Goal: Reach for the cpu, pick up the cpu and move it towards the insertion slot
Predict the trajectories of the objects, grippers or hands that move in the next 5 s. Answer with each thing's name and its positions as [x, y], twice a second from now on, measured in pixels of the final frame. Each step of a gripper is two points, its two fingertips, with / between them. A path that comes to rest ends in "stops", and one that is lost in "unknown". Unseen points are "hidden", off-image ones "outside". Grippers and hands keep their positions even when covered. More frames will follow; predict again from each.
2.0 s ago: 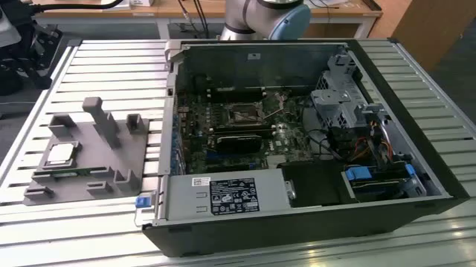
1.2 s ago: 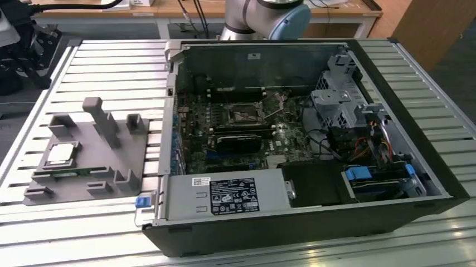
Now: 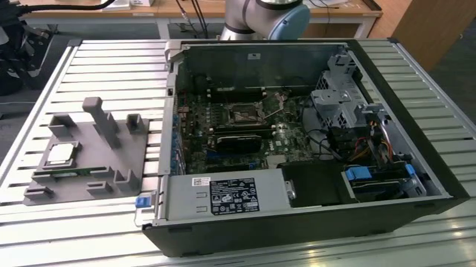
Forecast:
black robot gripper: [0, 88]/[35, 88] [0, 88]/[28, 89] [0, 89]/[22, 90] [0, 92]/[19, 93] [1, 96]/[19, 96] [4, 100]/[28, 100] [7, 104]/[37, 103] [10, 109]/[46, 106] [13, 113]/[54, 110] [16, 115]/[56, 112] [18, 117]/[58, 115]

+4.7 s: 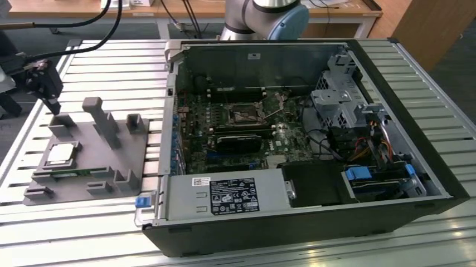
black robot gripper: [17, 116]/[57, 113] [19, 118]/[59, 116] [22, 121]/[61, 119] [24, 125]/[63, 123] [26, 127]/[65, 125] [28, 129]/[66, 127] [29, 131]/[67, 129] [30, 133]/[68, 131] [32, 135]/[69, 133] [33, 137]/[70, 134] [34, 138]/[70, 136]

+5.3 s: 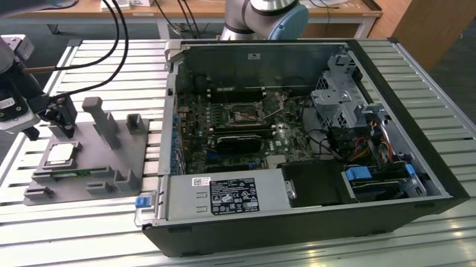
black robot gripper: [35, 139]/[71, 137] [35, 141]/[71, 138] [36, 142]/[71, 139] [37, 143]/[72, 140] [37, 144]/[72, 141] [38, 145]/[73, 142] [38, 146]/[73, 143] [39, 148]/[74, 145] [39, 149]/[74, 146] stops

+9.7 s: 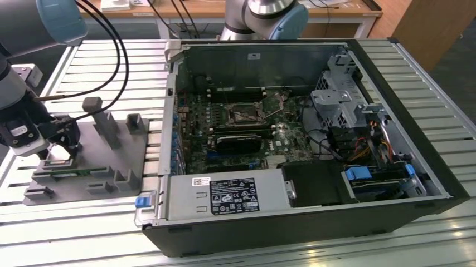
square silver CPU: [60, 153] [60, 153] [60, 153] [60, 152] [58, 151] [57, 150] [57, 149] [55, 148] [54, 147] stops
black robot gripper: [45, 159]/[74, 156] [46, 158]/[74, 156] [47, 158]/[73, 156] [47, 157]/[72, 156] [46, 156]/[71, 155] [45, 156]/[70, 153] [44, 155]/[69, 153] [43, 154]/[68, 152] [41, 153]/[67, 151] stops

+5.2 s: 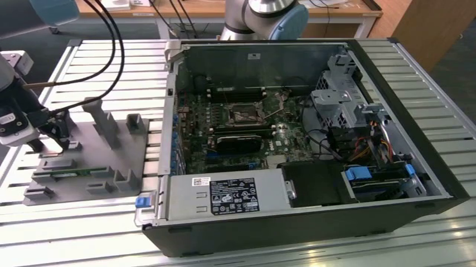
square silver CPU: [52, 145] [51, 144] [50, 144] [49, 143] [49, 142] [48, 141] [47, 141] [46, 139] [45, 138] stops
black robot gripper: [39, 151]/[65, 148] [38, 150]/[65, 147] [38, 149]/[64, 147] [37, 149]/[63, 146] [36, 148]/[63, 146] [36, 148]/[62, 145] [35, 147]/[62, 144] [34, 146]/[61, 143] [33, 145]/[60, 142] stops

